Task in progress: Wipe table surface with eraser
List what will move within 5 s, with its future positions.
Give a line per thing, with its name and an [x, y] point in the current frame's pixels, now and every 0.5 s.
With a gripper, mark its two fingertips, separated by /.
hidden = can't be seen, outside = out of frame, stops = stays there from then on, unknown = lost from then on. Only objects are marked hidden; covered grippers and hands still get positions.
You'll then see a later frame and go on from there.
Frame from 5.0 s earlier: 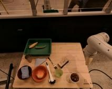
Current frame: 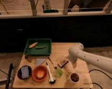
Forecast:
rectangular whiteboard eraser: [63, 63] [63, 63] [63, 63] [63, 63] [63, 63] [63, 63] [63, 63] [64, 63] [65, 64] [65, 64] [66, 63]
robot's right gripper: [75, 68]/[67, 59] [74, 69]/[66, 59] [73, 68]/[66, 60] [72, 68]/[64, 60] [71, 68]/[62, 60] [70, 68]/[61, 60] [70, 68]/[61, 61] [67, 66]/[64, 63] [66, 65]/[65, 64] [66, 65]/[66, 64] [67, 63]/[67, 63]

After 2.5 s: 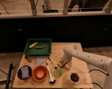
rectangular whiteboard eraser: [63, 63] [63, 63] [64, 63] [65, 64] [65, 64] [66, 63] [66, 63] [64, 65] [65, 65] [67, 63] [65, 62]
robot's right gripper: [70, 68]/[61, 60] [70, 68]/[61, 61] [67, 66]/[64, 63] [66, 65]/[65, 64] [66, 65]/[66, 64] [67, 63]/[67, 63] [65, 62]/[65, 62] [62, 64]/[62, 64] [67, 65]/[66, 65] [68, 63]/[68, 63] [65, 61]/[64, 61]

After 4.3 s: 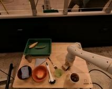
rectangular whiteboard eraser: [67, 65] [66, 61] [62, 63] [65, 62] [69, 62] [66, 60] [65, 62] [67, 62] [69, 62] [68, 63] [66, 64]
robot's right gripper: [68, 65]/[67, 64] [67, 61]/[66, 61] [63, 62]/[62, 62] [66, 64]/[65, 64] [71, 62]/[70, 62] [67, 60]/[66, 60] [64, 62]/[64, 62] [69, 63]/[68, 63] [70, 61]/[69, 60] [66, 60]/[66, 60] [65, 63]/[65, 62]

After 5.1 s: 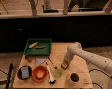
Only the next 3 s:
robot's right gripper: [66, 63]/[65, 63] [71, 63]/[70, 63] [69, 61]/[69, 61] [67, 61]/[66, 61] stops

